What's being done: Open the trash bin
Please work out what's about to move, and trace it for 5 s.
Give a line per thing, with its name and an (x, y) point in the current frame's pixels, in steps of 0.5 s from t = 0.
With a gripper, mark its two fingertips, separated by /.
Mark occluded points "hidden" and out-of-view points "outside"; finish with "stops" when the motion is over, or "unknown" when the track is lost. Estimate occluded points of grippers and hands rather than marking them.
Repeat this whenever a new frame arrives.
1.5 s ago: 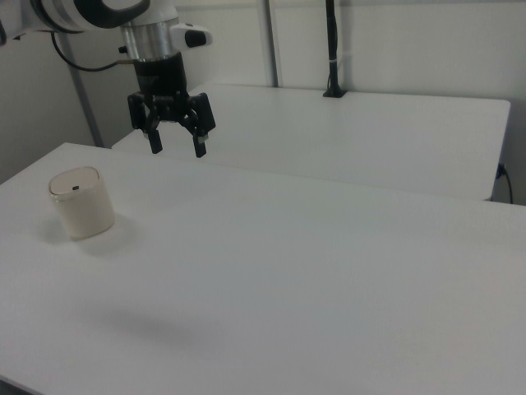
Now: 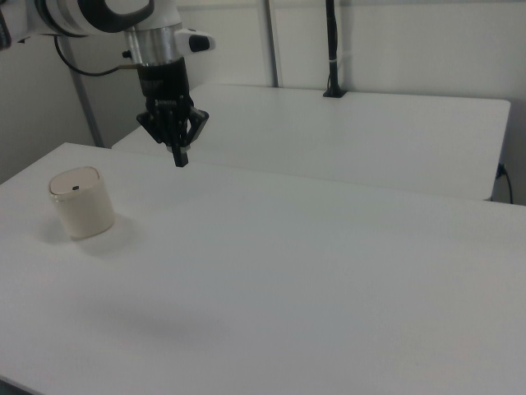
cream trash bin lid: (75, 180) (75, 180) (75, 181) (75, 181) (75, 182) (72, 173) (67, 162) (65, 155) stops
gripper: (185, 165)/(183, 165) (158, 160)/(158, 160) (102, 157)/(102, 157) (75, 168)/(75, 168) (72, 182)/(72, 183) (75, 185)/(74, 186) (86, 154)/(86, 154) (130, 152)/(129, 152) (166, 154)/(165, 154) (174, 157)/(165, 156) (189, 153)/(152, 151)

